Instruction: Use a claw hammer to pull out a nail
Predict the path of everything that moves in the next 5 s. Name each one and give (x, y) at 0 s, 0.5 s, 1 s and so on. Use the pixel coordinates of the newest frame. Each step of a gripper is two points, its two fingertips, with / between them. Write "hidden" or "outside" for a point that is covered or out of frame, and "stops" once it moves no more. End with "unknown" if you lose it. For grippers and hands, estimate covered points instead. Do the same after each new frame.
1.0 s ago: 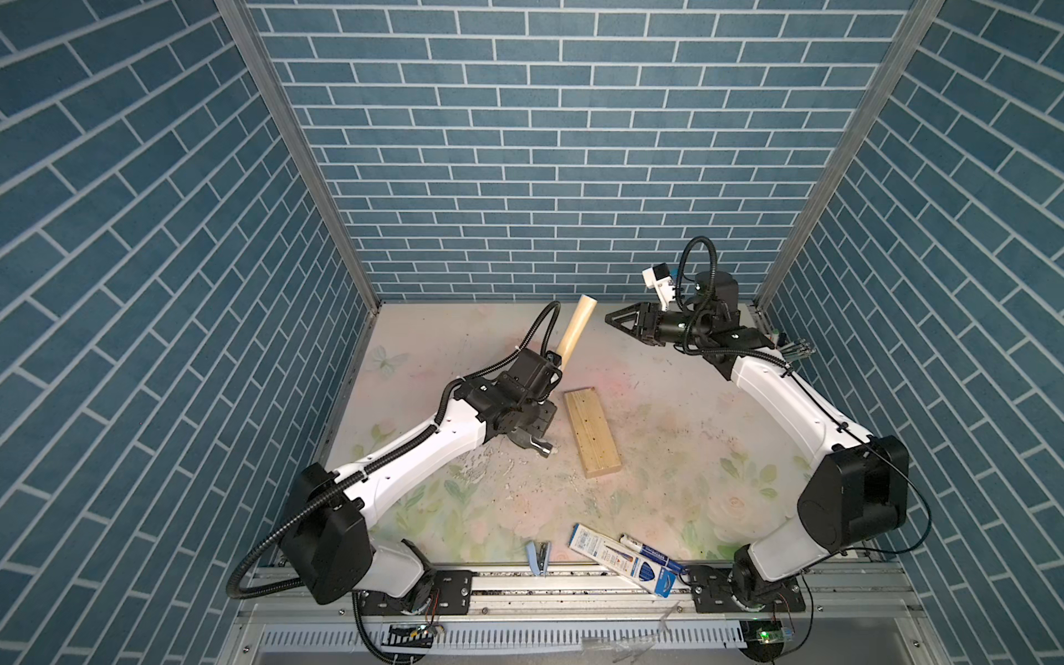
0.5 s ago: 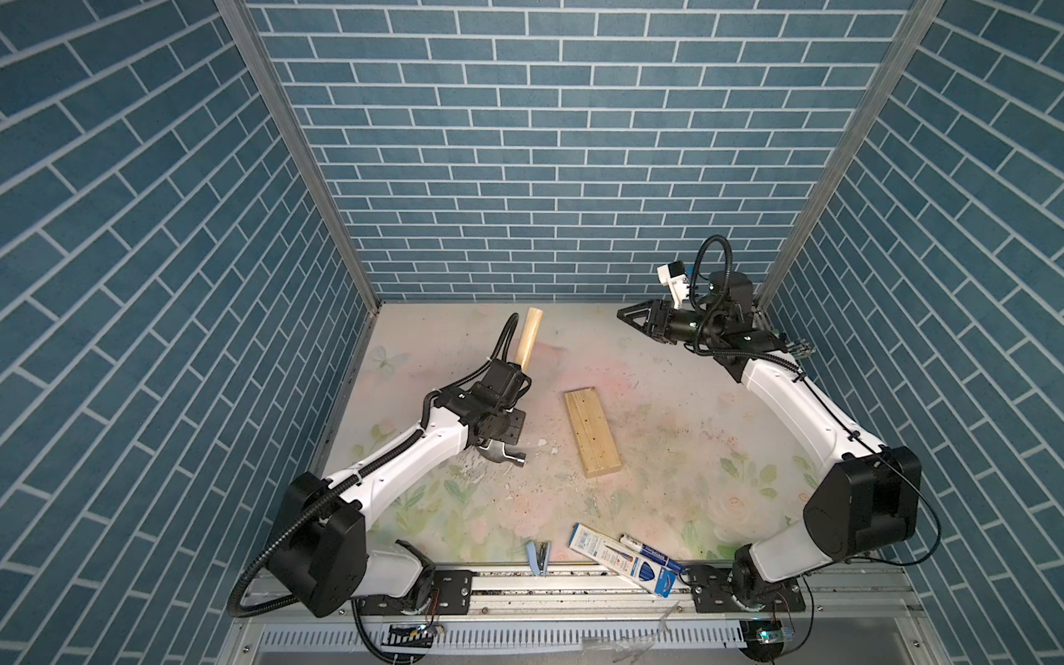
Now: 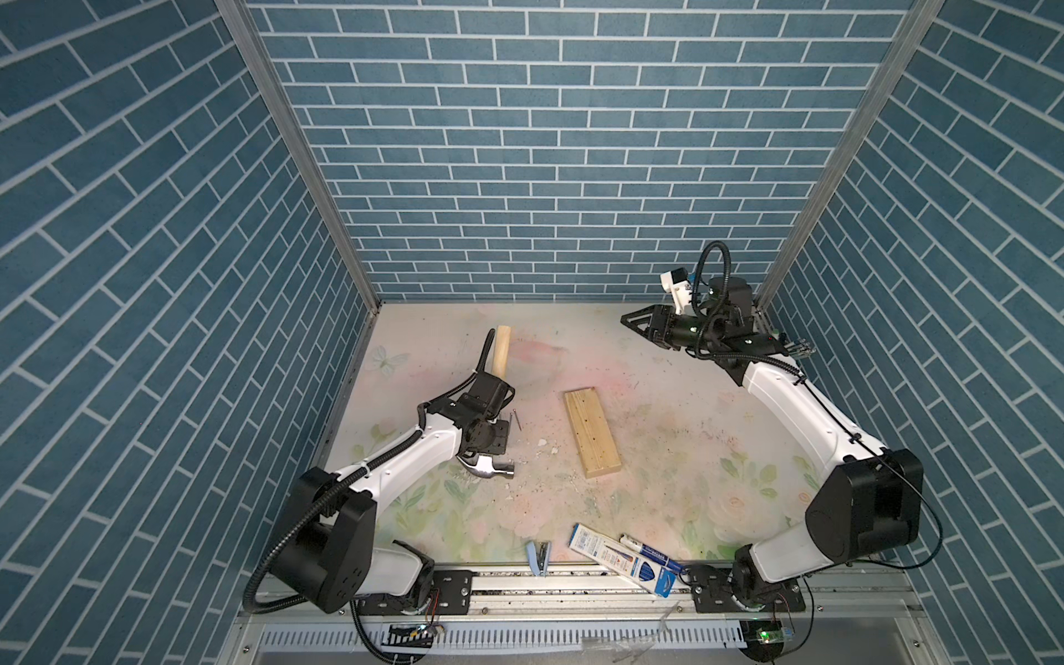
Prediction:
left gripper: (482, 442)/(495, 444) (479, 446)/(492, 447) (479, 446)/(492, 448) (479, 446)/(492, 447) (479, 444)/(492, 445) (479, 442)/(492, 443) (479, 441)/(492, 442) (475, 430)/(495, 430) (463, 418)/(486, 417) (450, 412)/(469, 413) (444, 409)/(458, 413)
right gripper: (620, 318)/(622, 323) (625, 329)/(627, 334) (628, 335)/(629, 340) (630, 342)/(632, 347) (633, 343)/(634, 348) (635, 343)/(637, 348) (638, 345)/(639, 350) (664, 363)/(668, 375) (684, 378)/(688, 396) stops

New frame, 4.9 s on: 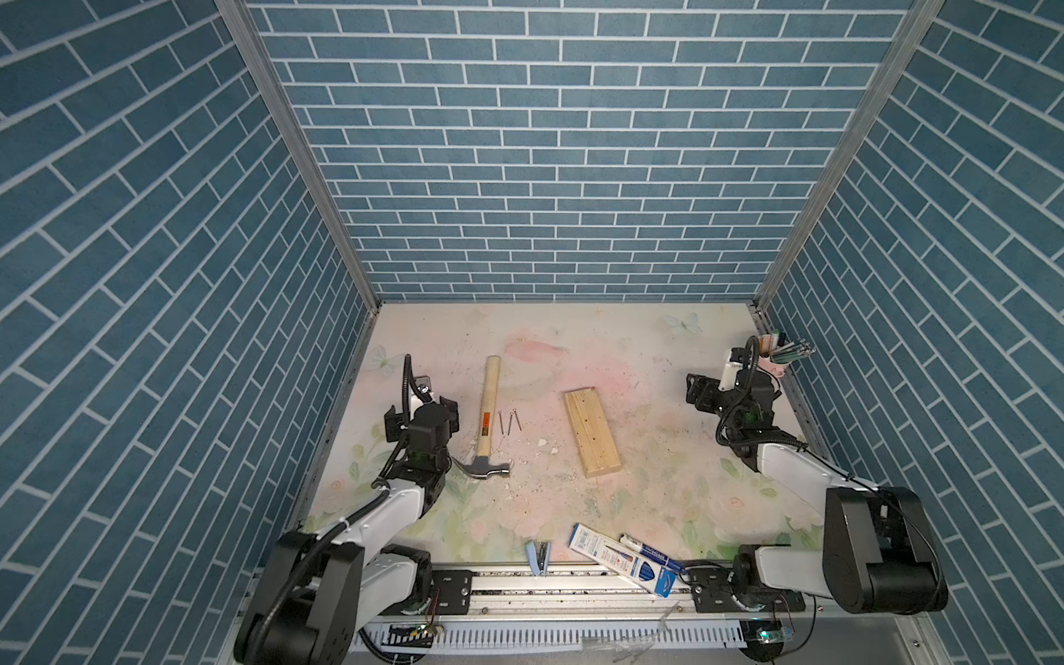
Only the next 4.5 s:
left gripper: (442, 411)/(457, 414) (459, 397)/(462, 409) (462, 391)/(465, 404) stops
right gripper: (688, 376)/(687, 399) (693, 377)/(692, 402) (713, 386)/(708, 412) (701, 393)/(699, 420) stops

